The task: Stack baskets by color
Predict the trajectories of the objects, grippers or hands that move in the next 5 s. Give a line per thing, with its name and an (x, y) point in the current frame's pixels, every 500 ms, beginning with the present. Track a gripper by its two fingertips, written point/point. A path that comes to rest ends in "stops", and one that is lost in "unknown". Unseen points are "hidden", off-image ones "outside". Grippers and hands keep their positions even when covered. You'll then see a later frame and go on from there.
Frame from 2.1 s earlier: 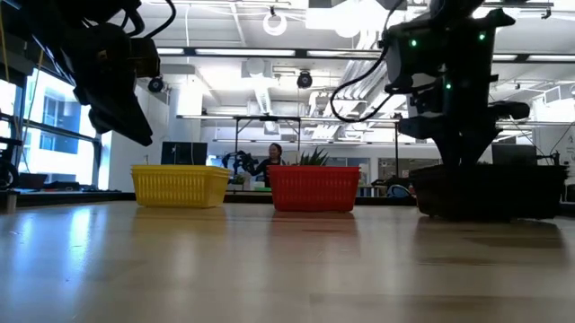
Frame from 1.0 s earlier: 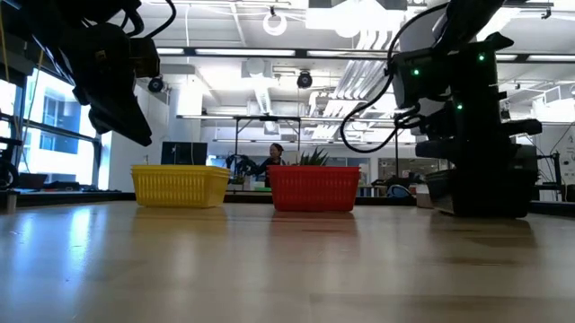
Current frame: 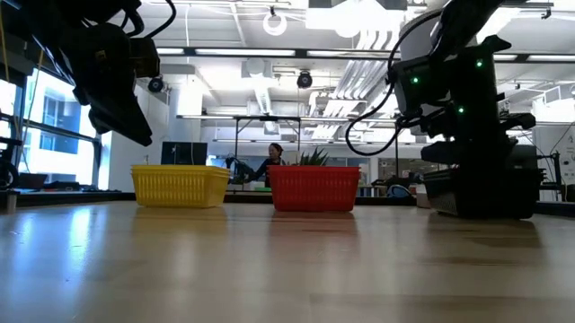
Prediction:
robot's left gripper: (151, 144)/(150, 137) (151, 144)/(150, 137) (151, 143)/(150, 138) (157, 115)/(154, 108) (155, 82)/(150, 73) (141, 77)/(134, 69) (133, 62)/(124, 53) (133, 63)/(124, 54) (143, 69)/(135, 60) (143, 80)/(135, 71) (144, 81)/(136, 72)
robot's right gripper: (481, 193)/(491, 188) (455, 192)/(465, 188) (451, 192)/(460, 188) (404, 143)/(411, 144) (395, 77)/(397, 84) (441, 52)/(435, 62) (475, 28)/(464, 40) (477, 48)/(465, 60) (475, 55)/(464, 66) stops

